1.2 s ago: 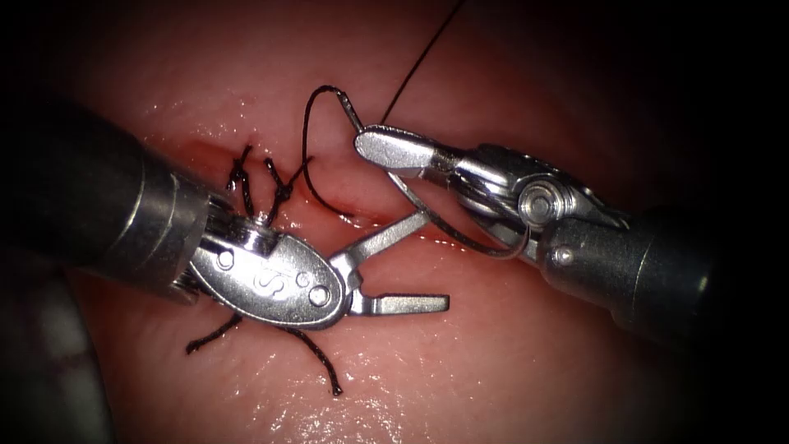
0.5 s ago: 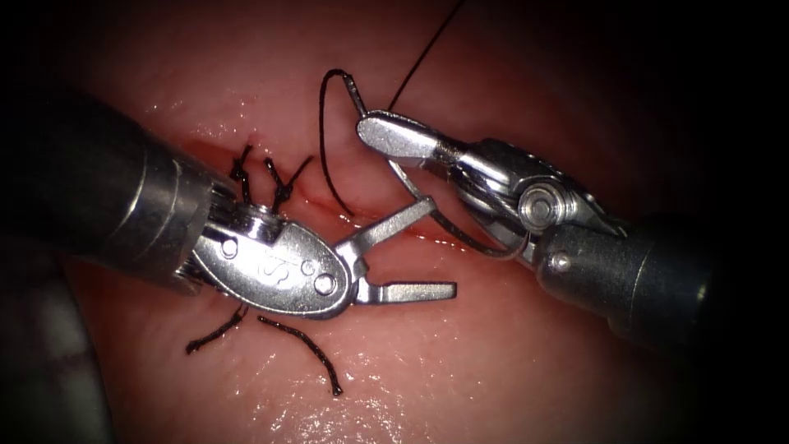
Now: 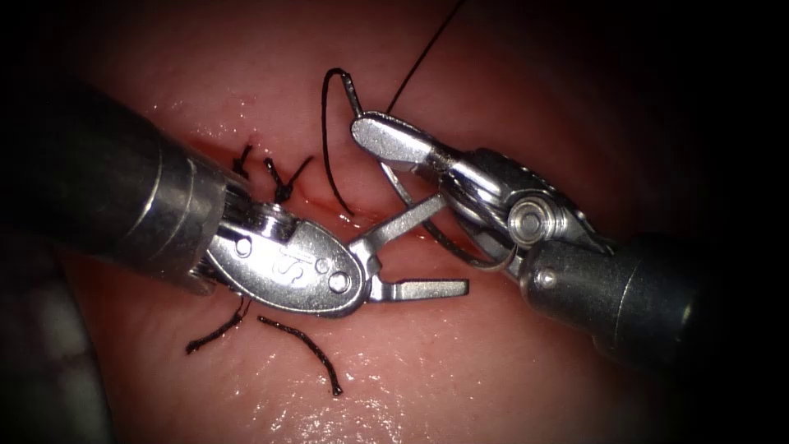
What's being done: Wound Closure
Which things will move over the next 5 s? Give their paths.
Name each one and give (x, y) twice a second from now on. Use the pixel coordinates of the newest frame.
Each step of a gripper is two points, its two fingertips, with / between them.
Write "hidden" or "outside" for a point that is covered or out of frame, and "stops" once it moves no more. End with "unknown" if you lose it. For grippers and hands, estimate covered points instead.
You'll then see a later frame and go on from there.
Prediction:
curved suture needle: (417, 199) (411, 200) (388, 192) (376, 187) (378, 187) (380, 187) (386, 181) (395, 189) (404, 196) (400, 202) (403, 209)
black suture thread: (353, 107) (350, 109) (340, 117) (342, 118) (354, 111) (366, 105) (374, 102) stops
left gripper: (443, 200)/(467, 287) (447, 211)/(461, 269) (424, 217)/(429, 249) (405, 220)/(407, 246) (403, 226)/(401, 251) (401, 232)/(396, 255) (404, 231)/(399, 252) (414, 238)/(409, 259) (425, 246)/(418, 267) (420, 243)/(413, 272) (420, 215)/(409, 278)
right gripper: (353, 126)/(357, 122) (348, 130)/(354, 126) (359, 134)/(365, 126) (379, 139)/(385, 128) (398, 144)/(403, 131) (417, 149)/(422, 134) (411, 168)/(411, 155) (389, 174)/(389, 163) (367, 180)/(367, 170) (351, 181)/(354, 178) (357, 184)/(360, 181)

